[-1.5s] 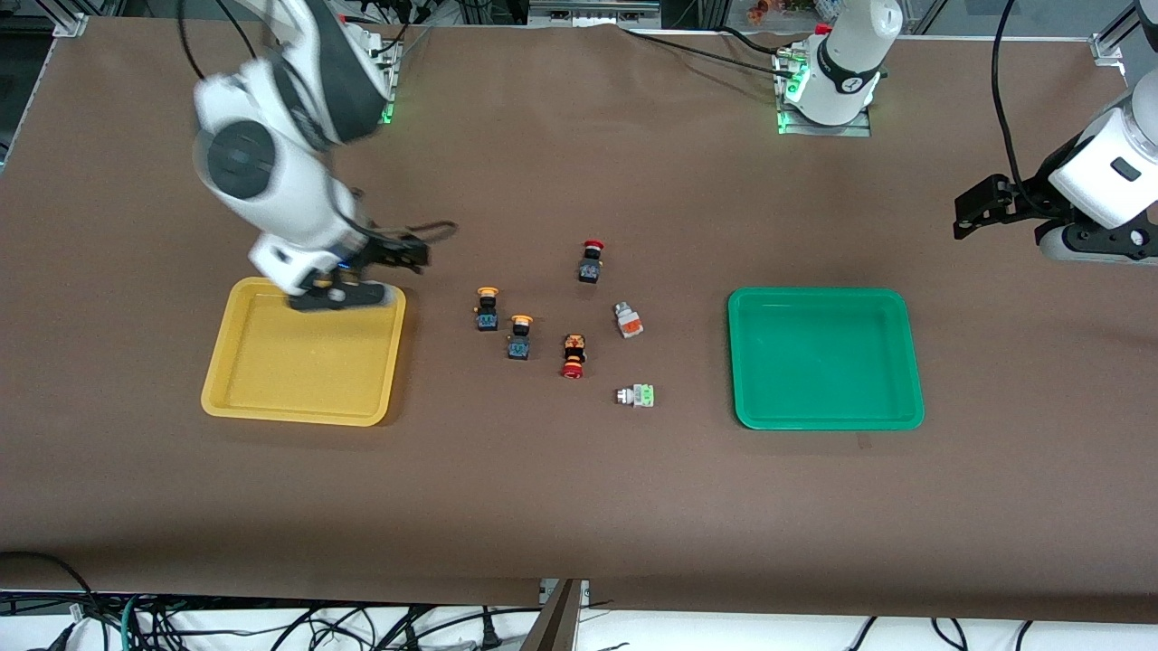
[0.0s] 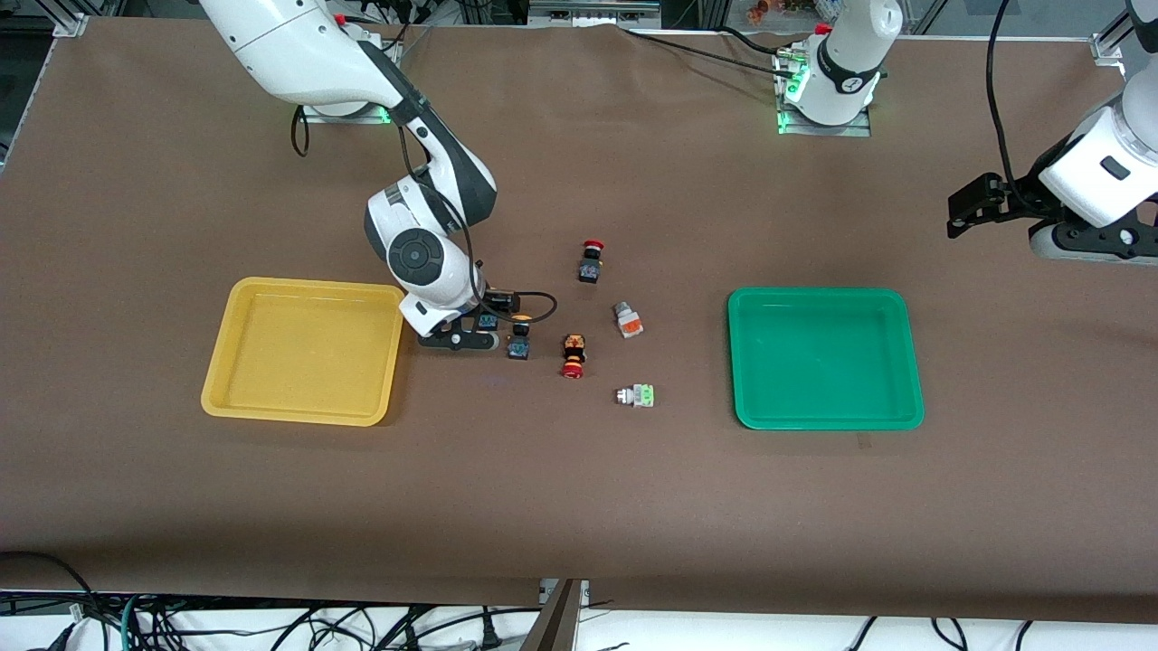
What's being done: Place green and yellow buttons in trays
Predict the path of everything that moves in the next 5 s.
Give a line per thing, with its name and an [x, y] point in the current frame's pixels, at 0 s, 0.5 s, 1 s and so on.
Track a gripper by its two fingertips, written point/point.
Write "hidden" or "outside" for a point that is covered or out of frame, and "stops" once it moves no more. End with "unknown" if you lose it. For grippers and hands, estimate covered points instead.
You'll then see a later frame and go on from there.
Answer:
yellow-capped black button: [487, 309] [487, 309] [463, 318] [389, 338] [324, 353] hidden [324, 353] [324, 353] [324, 353] hidden hidden
yellow-capped black button: [519, 336] [519, 336] [519, 336] [519, 336] [519, 336] [519, 336] [519, 336] [517, 336] [488, 336] [423, 335] [367, 334]
white and orange button: [628, 320] [628, 320] [628, 320] hidden hidden hidden hidden hidden hidden hidden [796, 360]
robot's left gripper: [951, 231]/[1025, 237] [891, 236]/[962, 248] [746, 327]/[800, 347] [638, 331]/[689, 331] [607, 335]/[652, 328] [615, 324]/[640, 321] [658, 331]/[680, 331] [772, 351]/[794, 358] [792, 348]/[818, 360] [751, 358]/[799, 384] [671, 385]/[707, 425]
robot's right gripper: [464, 307]/[505, 309] [469, 306]/[499, 308] [467, 312]/[489, 313] [353, 339]/[377, 334] [304, 351]/[338, 342] [393, 338]/[440, 335] [480, 331]/[523, 336] [502, 338]/[531, 342] [465, 341]/[487, 340] [354, 334]/[377, 330] [342, 333]/[381, 327]

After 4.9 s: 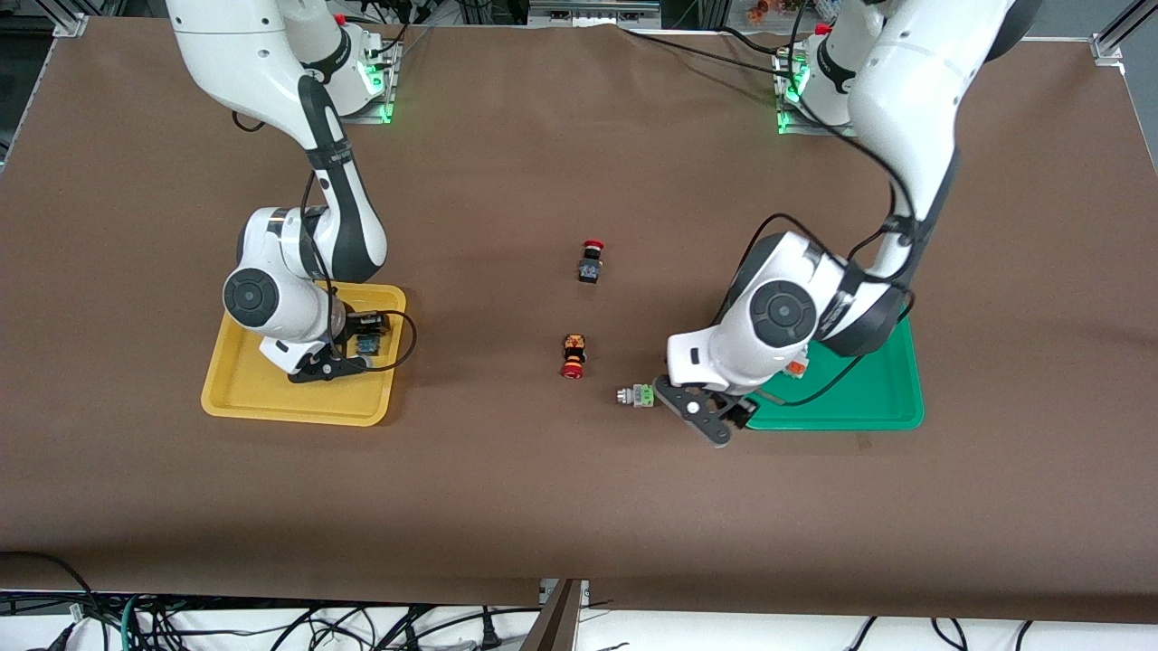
white and green button: [635, 394] [635, 394] [635, 394] [635, 394] hidden hidden hidden [843, 382] stops
robot's left gripper: [677, 379]/[717, 416] [653, 383]/[673, 429] [639, 361]/[655, 406] [632, 366]/[647, 410] [631, 381]/[638, 404] [707, 367]/[715, 388] [840, 375]/[850, 395] [854, 356]/[874, 398] [888, 315]/[947, 346] [959, 292]/[1039, 294] [953, 256]/[1024, 251]
robot's right gripper: [344, 333]/[378, 328] [322, 326]/[374, 319] [306, 281]/[367, 278] [280, 272]/[344, 269] [254, 268]/[317, 266] [230, 242]/[297, 239] [215, 253]/[282, 250] [192, 256]/[261, 254] [180, 257]/[250, 256] stops

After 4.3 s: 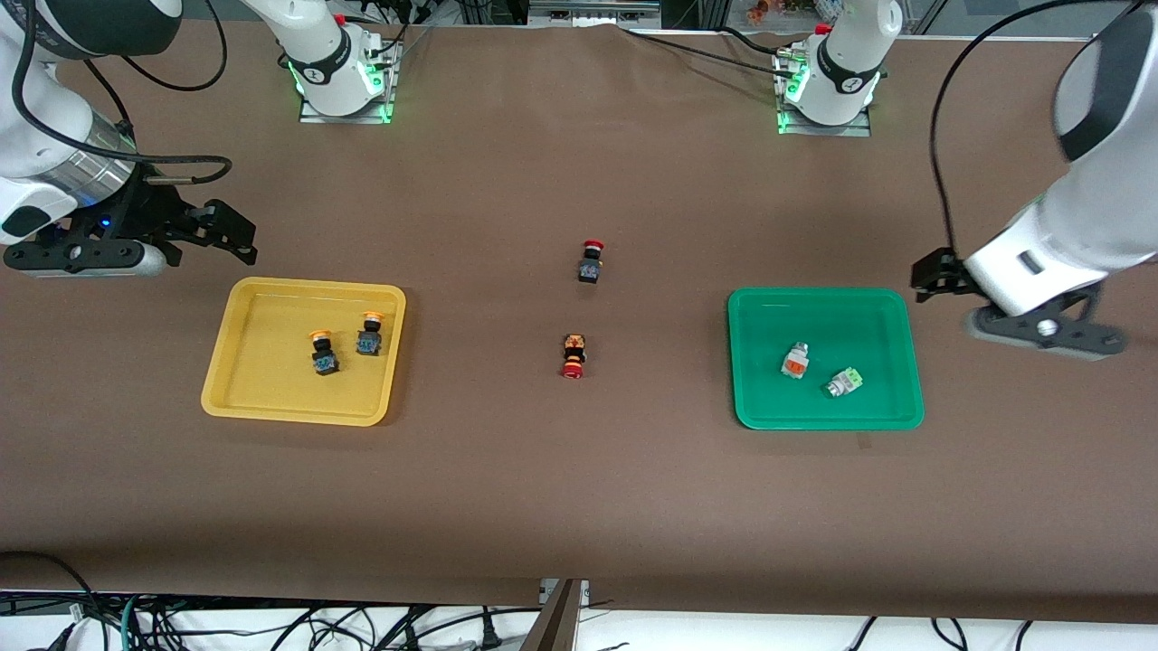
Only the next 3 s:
robot's left gripper: [920, 296]/[996, 310] [960, 277]/[1029, 271] [960, 239]/[1032, 236] stops

